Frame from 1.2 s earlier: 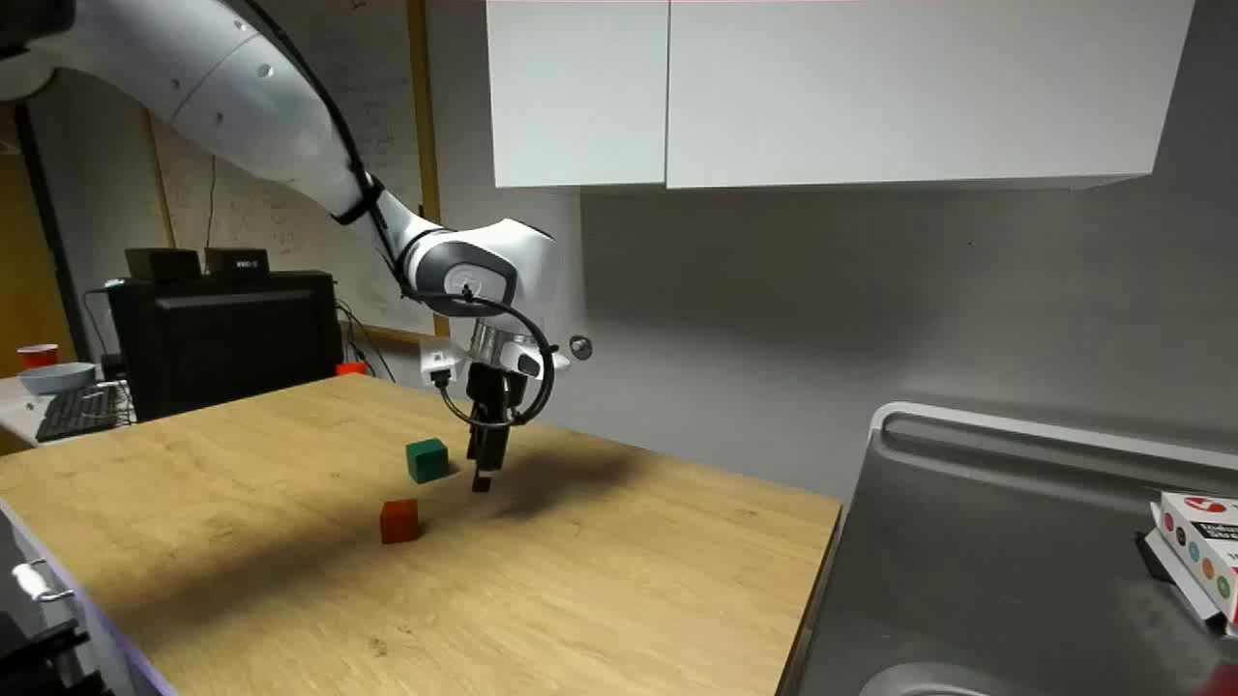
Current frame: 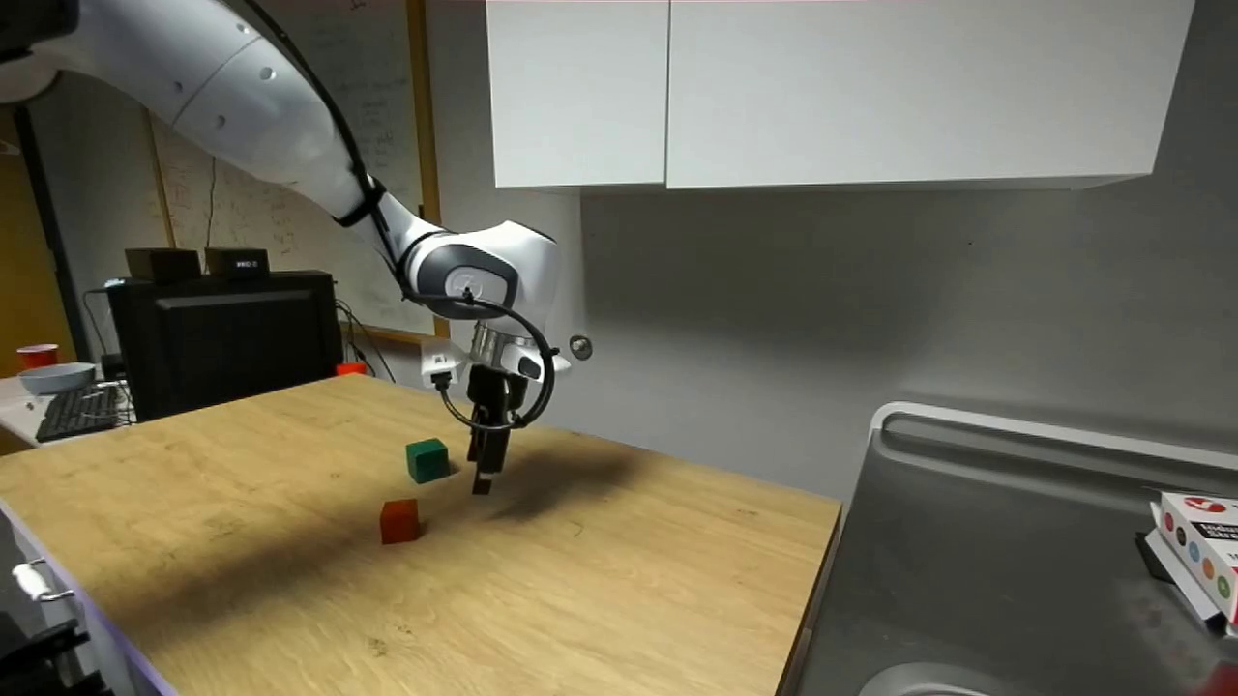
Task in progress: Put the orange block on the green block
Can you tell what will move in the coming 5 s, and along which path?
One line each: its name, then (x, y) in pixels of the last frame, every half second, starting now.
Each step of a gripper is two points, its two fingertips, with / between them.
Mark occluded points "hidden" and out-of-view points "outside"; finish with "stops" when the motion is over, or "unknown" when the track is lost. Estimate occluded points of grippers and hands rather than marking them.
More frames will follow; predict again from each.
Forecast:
orange block: (399, 520) (399, 520) (399, 520) (399, 520) (399, 520) (399, 520) (404, 517) (416, 491) (420, 455) (417, 429) (410, 420)
gripper: (480, 493)/(473, 462) (469, 529)/(472, 493) (428, 563)/(452, 519) (375, 550)/(410, 506) (364, 531)/(400, 493) (371, 543)/(402, 511) (387, 533)/(403, 516) (404, 502)/(415, 487) (409, 466)/(417, 454) (410, 437)/(415, 427) (400, 429)/(403, 421)

